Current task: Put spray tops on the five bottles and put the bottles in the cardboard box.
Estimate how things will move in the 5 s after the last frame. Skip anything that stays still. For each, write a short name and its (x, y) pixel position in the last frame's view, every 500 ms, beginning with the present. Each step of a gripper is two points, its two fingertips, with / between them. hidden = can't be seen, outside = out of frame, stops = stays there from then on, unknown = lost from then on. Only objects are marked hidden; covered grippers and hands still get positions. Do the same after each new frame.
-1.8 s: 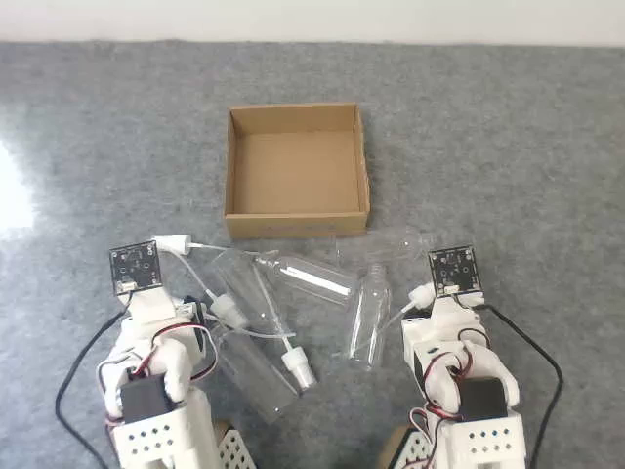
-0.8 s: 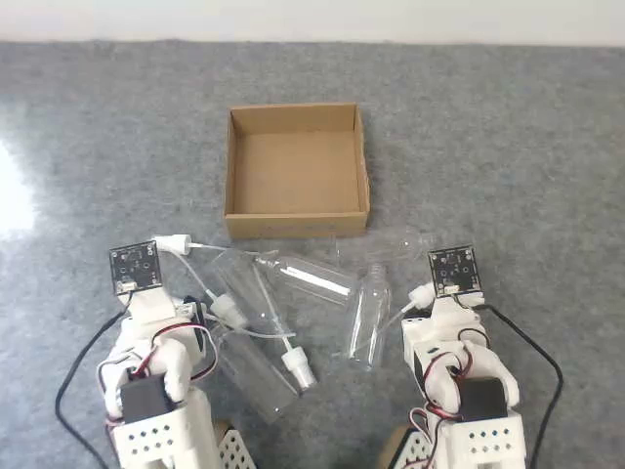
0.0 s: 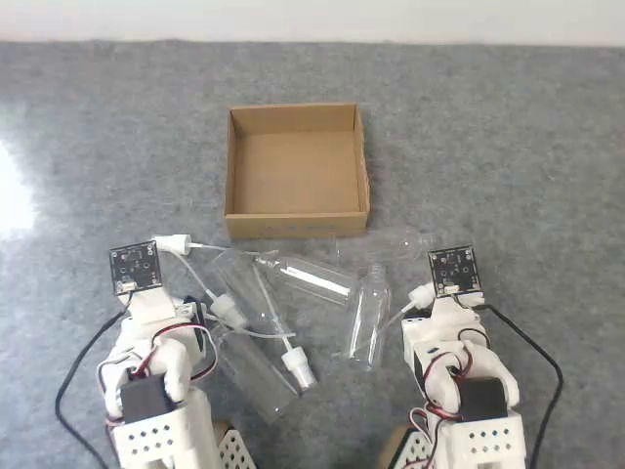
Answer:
left gripper: (191, 298)/(183, 301) (197, 297)/(188, 299) (202, 296)/(193, 298) (205, 295)/(196, 296) (205, 292)/(196, 292) (200, 281)/(191, 280) (180, 282)/(171, 281) (172, 279)/(163, 280) (170, 277)/(161, 278) stops
right gripper: (420, 310)/(430, 308) (420, 310)/(430, 308) (420, 310)/(430, 308) (420, 310)/(430, 308) (420, 310)/(430, 308) (420, 313)/(430, 311) (421, 321)/(430, 319) (476, 311)/(486, 313) (503, 292)/(513, 294) (506, 266)/(517, 267) (476, 256)/(486, 256)

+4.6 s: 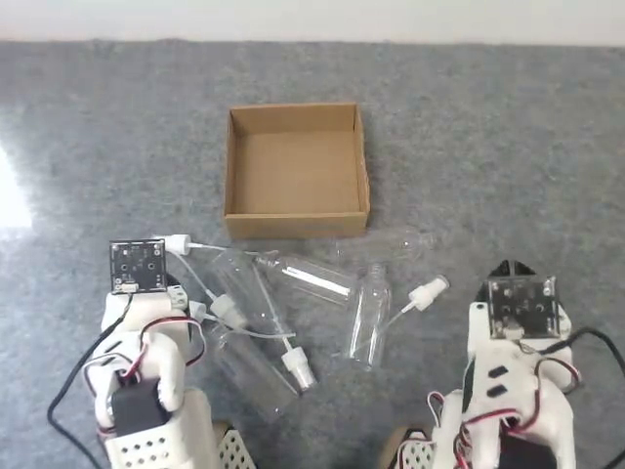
clear plastic bottle: (369, 319) (369, 319) (369, 319) (369, 319) (369, 319) (369, 319) (369, 319) (369, 319) (372, 319) (379, 321) (386, 325)
left gripper: (169, 275)/(160, 276) (169, 274)/(160, 275) (169, 274)/(160, 275) (166, 274)/(157, 275) (153, 274)/(144, 275) (140, 274)/(131, 276) (128, 275)/(119, 278) stops
right gripper: (506, 261)/(517, 262) (468, 255)/(478, 254) (430, 249)/(439, 246) (387, 260)/(395, 254) (353, 267)/(361, 260) (320, 271)/(328, 262) (294, 272)/(308, 257) (283, 279)/(305, 258) (282, 289)/(309, 263) (286, 294)/(313, 267) (293, 300)/(321, 269)

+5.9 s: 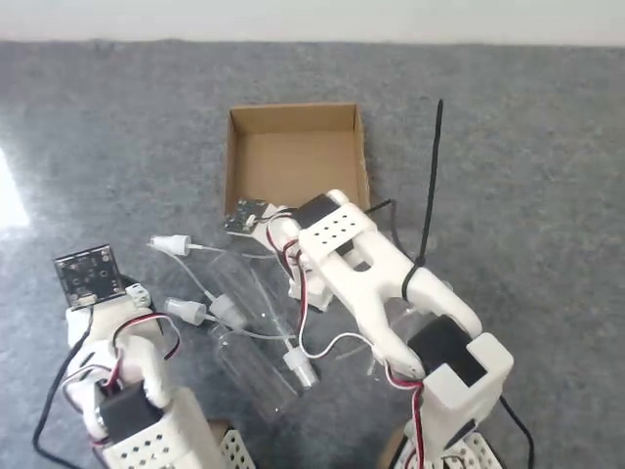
clear plastic bottle: hidden hidden hidden hidden hidden hidden (350, 291) (342, 280) hidden hidden (347, 270)
clear plastic bottle: (399, 334) (408, 336) (408, 336) (410, 336) (414, 337) (418, 338) (424, 339) (430, 342) hidden hidden (431, 342)
right gripper: (313, 308)/(341, 272) (321, 310)/(345, 269) (317, 310)/(339, 265) (314, 306)/(335, 264) (314, 307)/(336, 263) (315, 309)/(337, 262) (315, 305)/(339, 262) (301, 285)/(329, 252) (297, 277)/(326, 247) (300, 272)/(330, 244) (307, 261)/(340, 237)

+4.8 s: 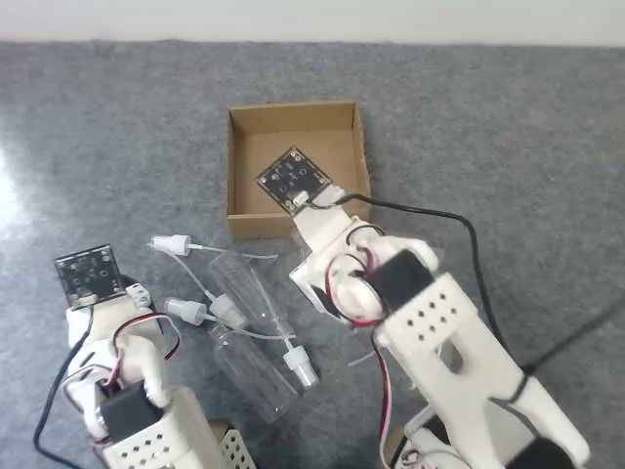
clear plastic bottle: (342, 276) (355, 262) (370, 251) stops
left gripper: (123, 276)/(114, 278) (123, 276)/(114, 278) (121, 275)/(112, 278) (97, 252)/(88, 255) (108, 241)/(100, 244) (146, 241)/(137, 246) (164, 236)/(151, 249) (168, 231)/(142, 260) (166, 231)/(136, 264) stops
right gripper: (305, 269)/(336, 242) (311, 250)/(347, 229) (325, 233)/(362, 217) stops

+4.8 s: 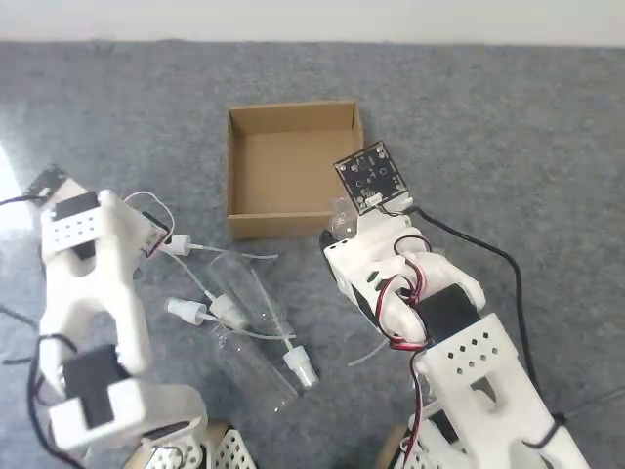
white spray top with tube: (189, 246) (192, 244) (195, 244) (198, 258) (199, 267) (199, 267) (199, 267) (199, 267) (199, 267) (178, 269) (164, 268)
left gripper: (166, 231)/(132, 266) (173, 233)/(136, 266) (179, 234)/(139, 264) (185, 241)/(139, 266) (183, 250)/(133, 270) (183, 255)/(130, 273) (187, 263)/(134, 279) (191, 270)/(139, 285) (204, 271)/(145, 288) (187, 272)/(127, 293) (160, 266)/(103, 293)

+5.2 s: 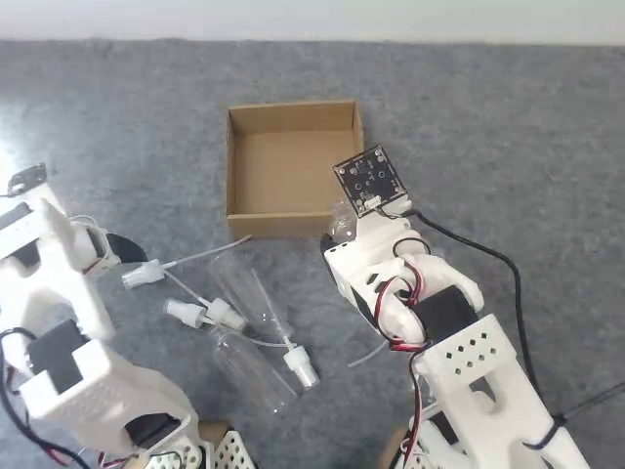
white spray top with tube: (162, 267) (162, 267) (162, 267) (162, 268) (166, 270) (170, 273) (172, 274) (166, 277) (138, 282) (121, 279) (126, 279)
left gripper: (148, 261)/(94, 292) (153, 254)/(103, 291) (158, 247)/(113, 290) (162, 239)/(122, 288) (158, 247)/(127, 285) (153, 254)/(133, 282) (151, 257)/(135, 280) (145, 259)/(129, 280) (117, 262)/(102, 282) (101, 256)/(85, 279) (115, 239)/(85, 283)

